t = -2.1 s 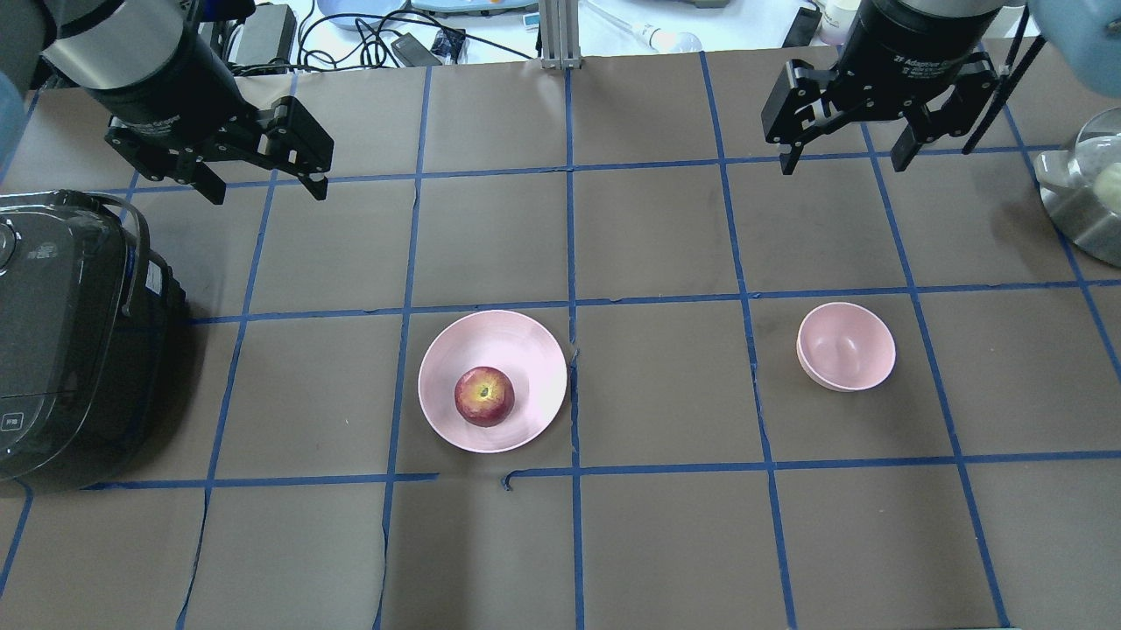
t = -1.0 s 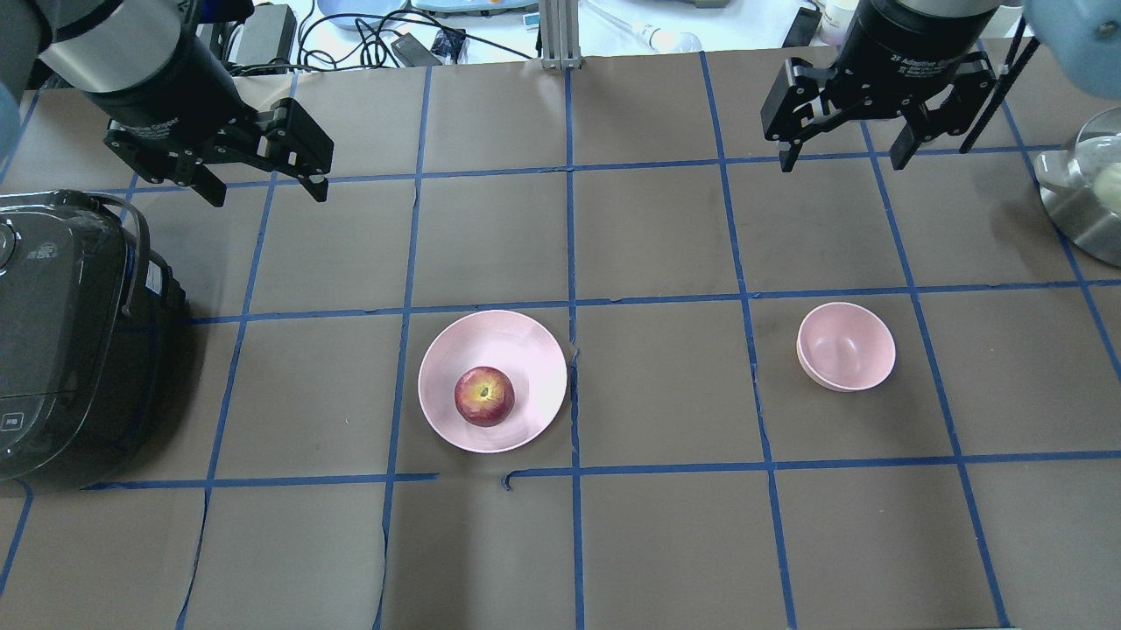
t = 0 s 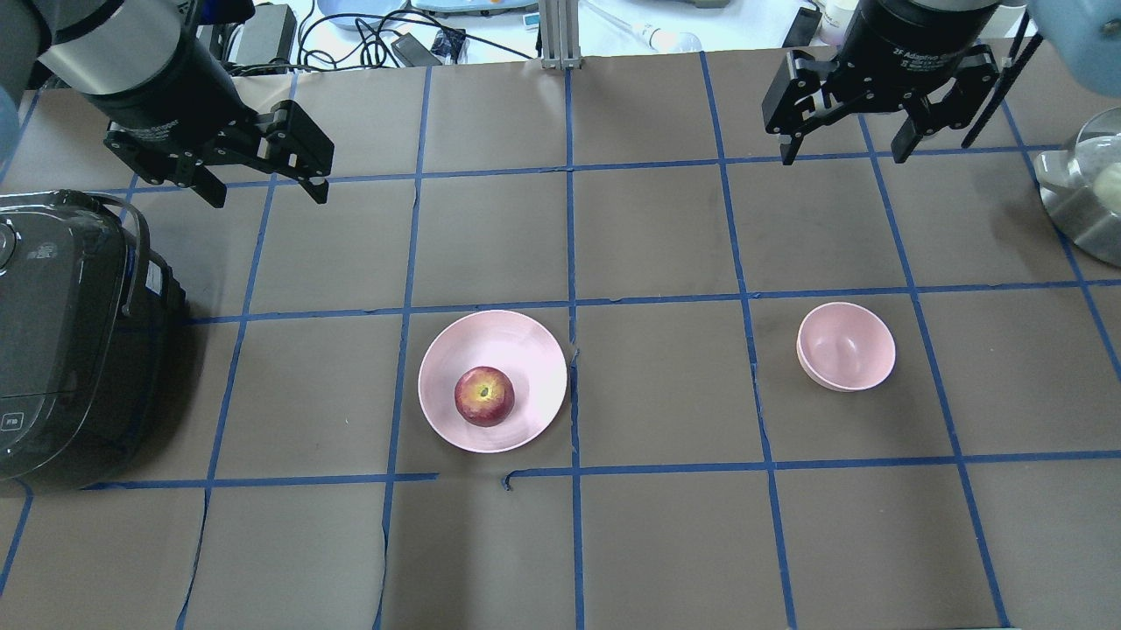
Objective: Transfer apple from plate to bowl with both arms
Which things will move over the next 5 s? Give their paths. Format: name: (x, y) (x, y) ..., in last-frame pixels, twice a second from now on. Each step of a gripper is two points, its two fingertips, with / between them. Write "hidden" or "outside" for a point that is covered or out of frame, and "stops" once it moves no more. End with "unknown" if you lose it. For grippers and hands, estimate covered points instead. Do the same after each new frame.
small pink bowl: (846, 347) (846, 347) (846, 347) (846, 347) (846, 347) (846, 347) (846, 347) (846, 347) (846, 347) (847, 345) (808, 337)
robot's left gripper: (227, 200)/(321, 195) (228, 200)/(321, 196) (227, 200)/(321, 195) (227, 199)/(321, 195) (225, 199)/(319, 194) (225, 197)/(319, 192) (287, 236)/(370, 231) (390, 306)/(463, 293) (433, 359)/(500, 344) (450, 381)/(515, 367) (453, 390)/(517, 379)
robot's right gripper: (786, 158)/(887, 157) (793, 160)/(893, 158) (800, 168)/(900, 166) (824, 190)/(920, 183) (890, 231)/(974, 225) (879, 288)/(952, 281) (868, 320)/(933, 316) (851, 351)/(909, 348) (850, 365)/(895, 363) (872, 359)/(877, 358) (863, 340)/(868, 341)

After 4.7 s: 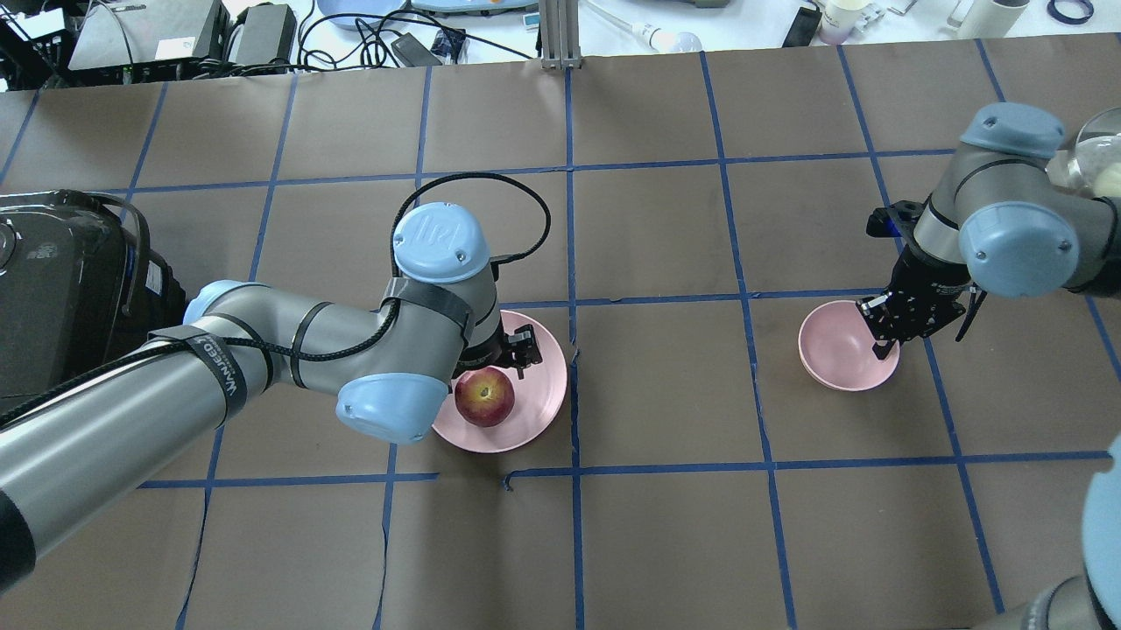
red apple: (483, 396) (486, 398) (485, 393) (479, 348) (486, 302) (514, 290) (587, 306) (658, 316) (663, 327) (669, 337) (672, 344)
small pink bowl: (848, 345) (788, 333) (720, 331) (676, 342) stops
robot's left gripper: (452, 385)/(516, 371) (453, 392)/(517, 382) (459, 394)/(513, 387) (448, 350)/(503, 342) (447, 286)/(507, 275) (480, 293)/(538, 276) (561, 315)/(614, 290) (629, 330)/(673, 296) (646, 347)/(689, 315) (644, 351)/(691, 320) (635, 334)/(693, 298)
robot's right gripper: (875, 353)/(880, 352) (843, 336)/(847, 337) (748, 348)/(753, 348) (701, 365)/(705, 366) (701, 345)/(718, 349) (717, 289)/(783, 301) (809, 232)/(884, 249) (843, 211)/(918, 225) (863, 201)/(941, 213) (874, 192)/(955, 204) (880, 191)/(963, 205)

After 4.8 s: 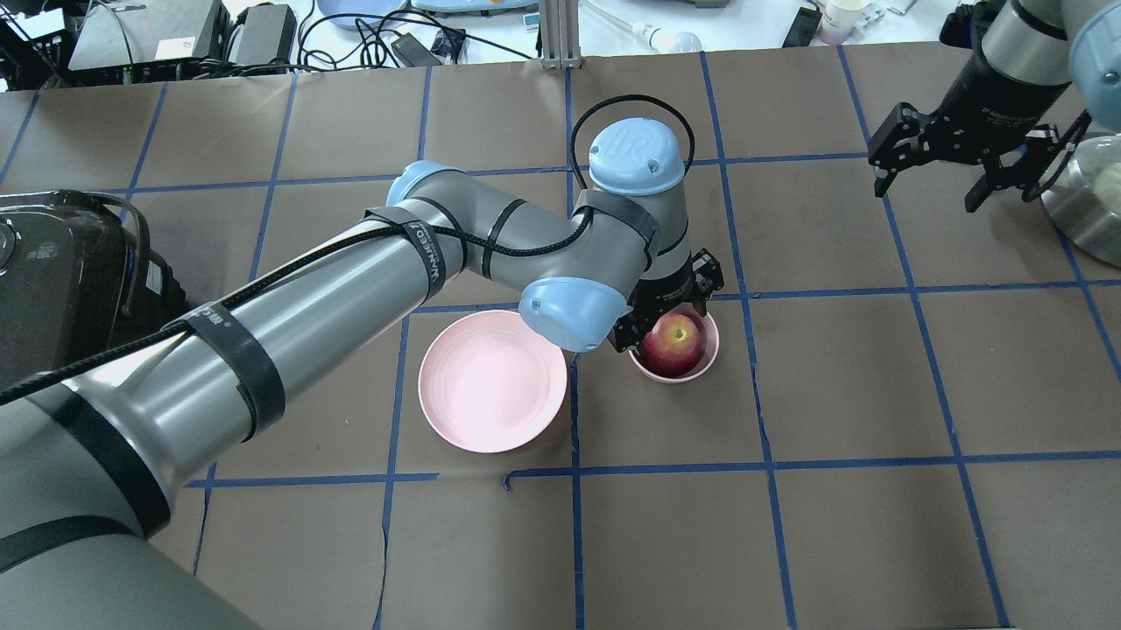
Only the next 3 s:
robot's left gripper: (640, 347)/(696, 311) (610, 311)/(677, 276) (503, 293)/(598, 278) (280, 217)/(378, 213) (231, 162)/(326, 161) (249, 166)/(342, 159) (252, 169)/(344, 161)
robot's right gripper: (877, 191)/(959, 205) (878, 189)/(962, 202) (824, 183)/(915, 185) (793, 190)/(887, 192) (776, 206)/(869, 208) (779, 216)/(873, 218) (783, 218)/(878, 219)

